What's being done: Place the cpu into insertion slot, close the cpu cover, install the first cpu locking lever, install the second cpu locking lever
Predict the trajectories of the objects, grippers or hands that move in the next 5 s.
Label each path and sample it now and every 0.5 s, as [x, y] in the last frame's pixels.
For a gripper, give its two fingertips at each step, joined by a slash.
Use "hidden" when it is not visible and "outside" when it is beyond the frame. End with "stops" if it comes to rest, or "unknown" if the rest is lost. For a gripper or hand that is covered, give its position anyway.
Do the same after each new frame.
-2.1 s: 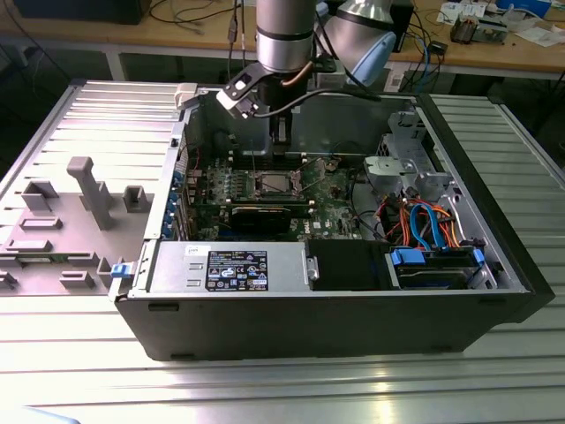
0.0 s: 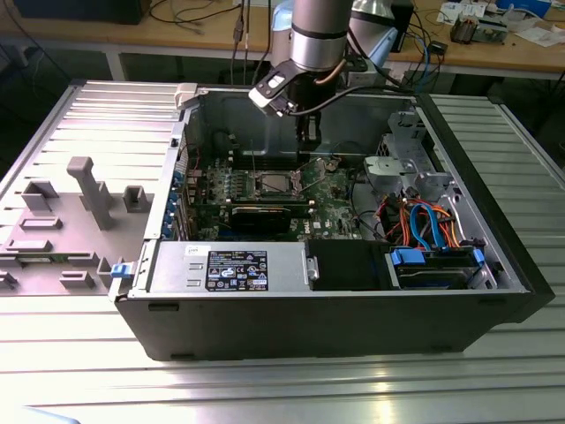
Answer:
gripper: [301, 162]/[301, 161] [305, 160]/[305, 160] [312, 161]/[312, 161] [320, 161]/[320, 161] [325, 162]/[325, 161] [330, 162]/[330, 162] stops

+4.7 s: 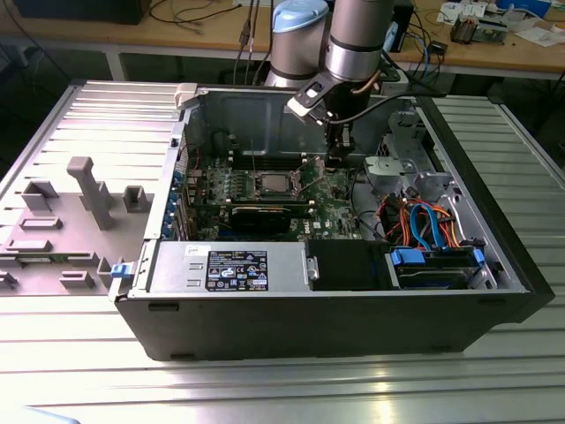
gripper: [330, 166]/[330, 165] [329, 166]/[329, 166] [326, 166]/[326, 166] [324, 166]/[324, 166] [321, 166]/[321, 166] [317, 166]/[317, 166] [316, 166]/[316, 166] [314, 166]/[314, 166] stops

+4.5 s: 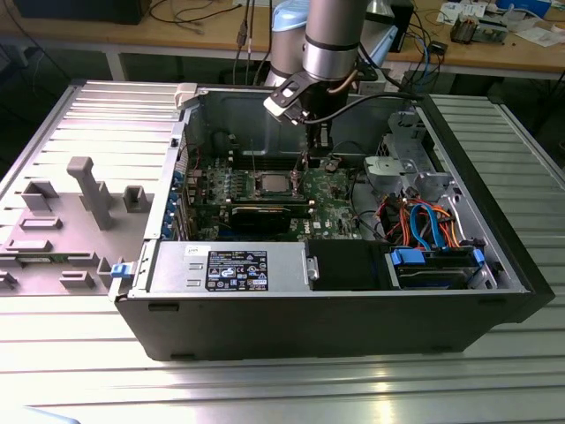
metal cpu socket cover: [300, 170] [300, 170] [299, 170] [298, 170] [298, 170] [297, 170] [297, 170] [295, 171] [289, 174] [283, 178] [276, 181]

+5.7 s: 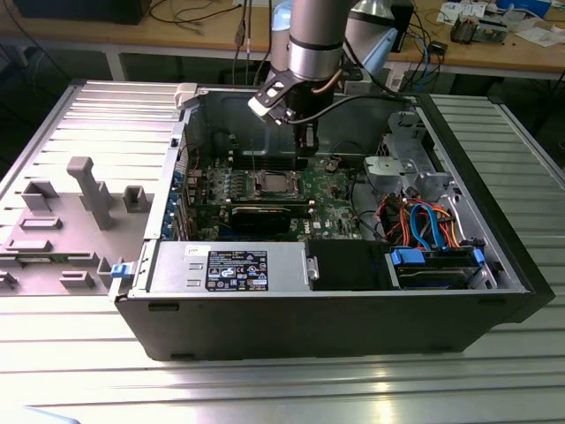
gripper: [299, 166]/[299, 166] [280, 168]/[280, 168] [275, 170]/[275, 170] [272, 171]/[272, 171] [270, 171]/[270, 171] [264, 172]/[264, 172] [263, 176]/[262, 176] stops

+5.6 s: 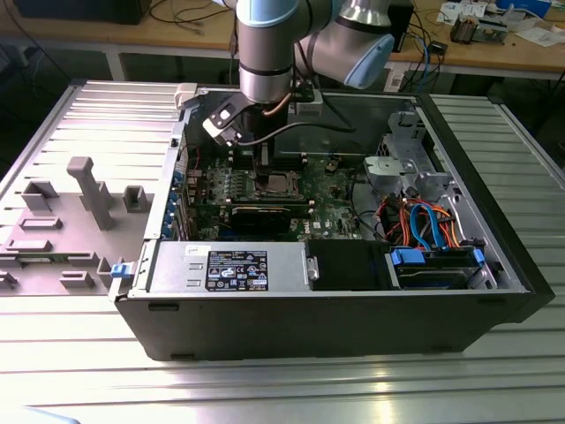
gripper: [262, 180]/[262, 180] [262, 181]/[262, 181] [272, 179]/[272, 179] [274, 179]/[274, 179] [274, 179]/[274, 179] [274, 179]/[274, 179] [275, 176]/[275, 175] [275, 170]/[275, 170] [276, 163]/[276, 163] [276, 157]/[276, 157] [276, 157]/[276, 157]

